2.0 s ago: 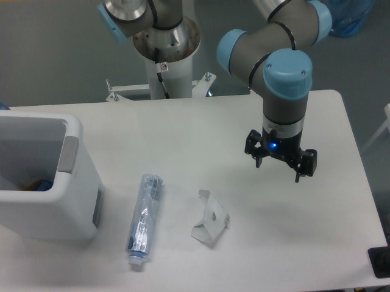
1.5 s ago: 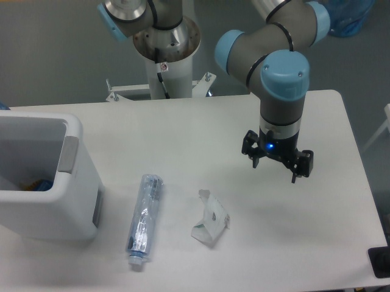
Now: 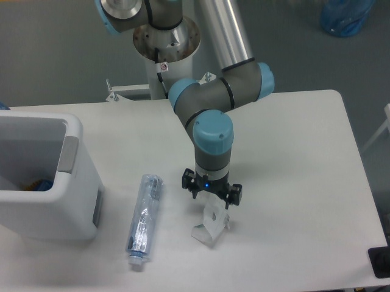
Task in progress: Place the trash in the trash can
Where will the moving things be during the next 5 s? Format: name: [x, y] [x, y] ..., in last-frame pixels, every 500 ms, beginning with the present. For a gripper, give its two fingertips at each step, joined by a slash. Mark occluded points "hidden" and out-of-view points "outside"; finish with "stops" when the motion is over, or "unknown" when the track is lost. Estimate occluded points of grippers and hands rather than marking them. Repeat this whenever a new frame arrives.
crumpled white wrapper: [211, 220] [203, 224] [190, 228] [165, 218] [126, 200] [78, 179] [42, 166] [43, 180] stops
gripper: [228, 206]/[197, 196] [208, 207]/[208, 207] [208, 214]/[208, 214] [185, 211]/[185, 211] [127, 179]/[127, 179] [54, 150]/[54, 150] [56, 149]/[7, 130] [130, 190]/[82, 179] [181, 238]/[137, 236] [188, 254]/[149, 254] [163, 264]/[125, 262]

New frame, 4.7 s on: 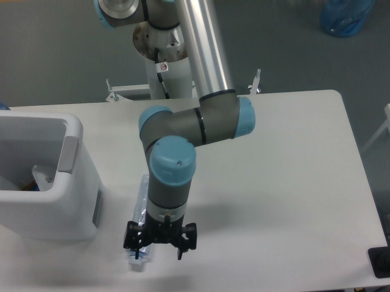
clear plastic bottle: [144, 219] [144, 219] [144, 219] [146, 218] [156, 215] [154, 197] [123, 179] [32, 161] [17, 157] [26, 161] [26, 163]
gripper: [181, 257]/[142, 256] [157, 265]/[120, 263] [152, 262]/[122, 259] [138, 264]/[136, 263] [153, 263]/[153, 263] [177, 239]/[177, 239] [120, 217]/[120, 217] [27, 201]/[23, 200] outside outside [140, 221]/[87, 203]

